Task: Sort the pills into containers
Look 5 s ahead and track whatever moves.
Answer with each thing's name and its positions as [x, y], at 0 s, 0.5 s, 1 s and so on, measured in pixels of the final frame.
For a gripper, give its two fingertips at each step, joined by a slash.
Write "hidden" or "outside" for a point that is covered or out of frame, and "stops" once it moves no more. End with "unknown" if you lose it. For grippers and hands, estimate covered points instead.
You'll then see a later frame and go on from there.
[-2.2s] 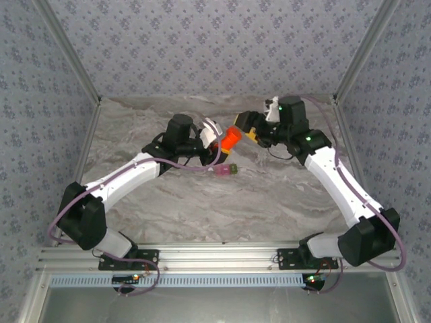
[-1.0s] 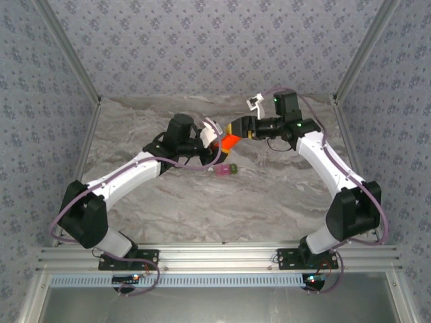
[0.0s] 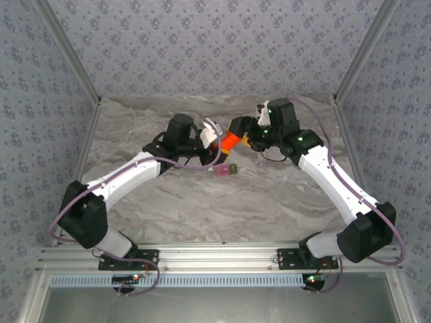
robot's right gripper: [229, 129]/[240, 138] [230, 131]/[237, 137] [238, 121]/[247, 122] [228, 124]/[240, 133] [228, 131]/[235, 136] [233, 125]/[242, 126] [230, 127]/[241, 135] [229, 131]/[235, 135] [234, 128]/[239, 128] [240, 121]/[249, 124] [229, 124]/[240, 133]

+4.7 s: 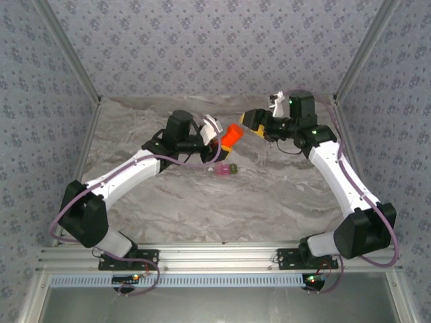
robot's right gripper: [240, 121]/[251, 128] [229, 125]/[239, 134] [230, 128]/[237, 133] [234, 127]/[238, 125] [238, 123]/[244, 122] [235, 122]/[245, 132] [233, 127]/[240, 133] [231, 130]/[236, 128] [239, 124]/[248, 127] [231, 127]/[242, 136] [231, 130]/[238, 136]

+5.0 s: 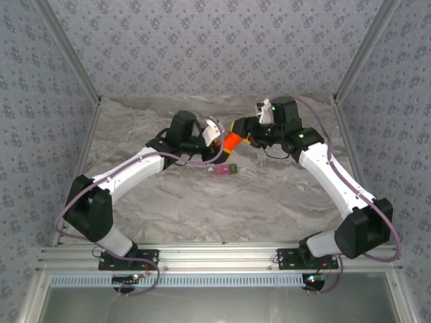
robot's right gripper: [231, 130]/[238, 136] [230, 131]/[235, 131] [236, 128]/[243, 128] [232, 128]/[244, 137] [227, 129]/[238, 136] [230, 130]/[236, 134] [233, 129]/[241, 129] [234, 126]/[244, 134] [230, 124]/[240, 132] [228, 128]/[237, 136] [234, 131]/[243, 140]

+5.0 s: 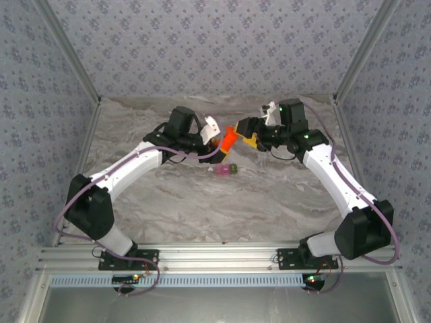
robot's right gripper: [234, 131]/[243, 140] [231, 132]/[241, 140] [228, 133]/[237, 141] [231, 132]/[240, 140] [230, 123]/[239, 132] [226, 128]/[234, 134] [229, 132]/[234, 133] [242, 126]/[244, 127] [239, 128]/[246, 133] [229, 132]/[238, 136] [229, 132]/[233, 135]

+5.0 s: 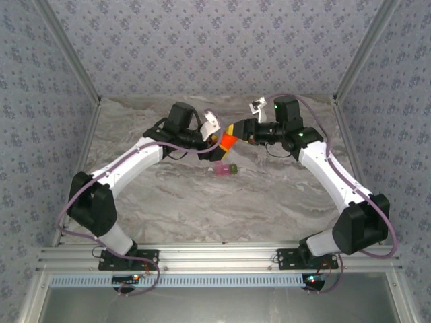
orange bottle cap: [233, 131] [233, 132] [234, 131] [235, 130] [234, 131] [235, 132] [237, 133] [237, 134] [237, 134] [239, 130] [250, 134]
robot's right gripper: [229, 132]/[233, 135] [229, 131]/[233, 135] [233, 128]/[240, 136] [232, 126]/[240, 133] [231, 127]/[236, 131] [235, 132]/[238, 131] [244, 124]/[252, 128] [233, 128]/[243, 136] [232, 130]/[239, 134] [233, 129]/[238, 128] [244, 119]/[248, 120]

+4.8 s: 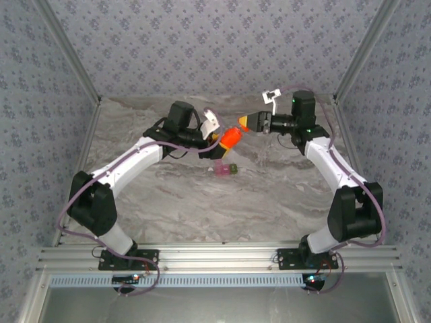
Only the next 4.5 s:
orange pill bottle: [229, 139] [223, 141] [217, 142] [211, 146] [206, 153] [202, 159] [202, 166] [205, 170] stops
orange bottle cap: [244, 126] [258, 146] [273, 167] [278, 175] stops
robot's left gripper: [226, 141]/[229, 150] [223, 141]/[227, 150] [213, 142]/[218, 151] [208, 143]/[214, 152] [199, 153]/[205, 162] [196, 157]/[202, 166] [198, 164]/[203, 173] [203, 168]/[208, 178] stops
robot's right gripper: [240, 121]/[243, 120] [261, 127]/[268, 131] [275, 168]/[285, 171] [270, 167]/[287, 172] [246, 153]/[261, 159] [233, 160]/[247, 165] [232, 162]/[244, 166] [233, 165]/[242, 168] stops

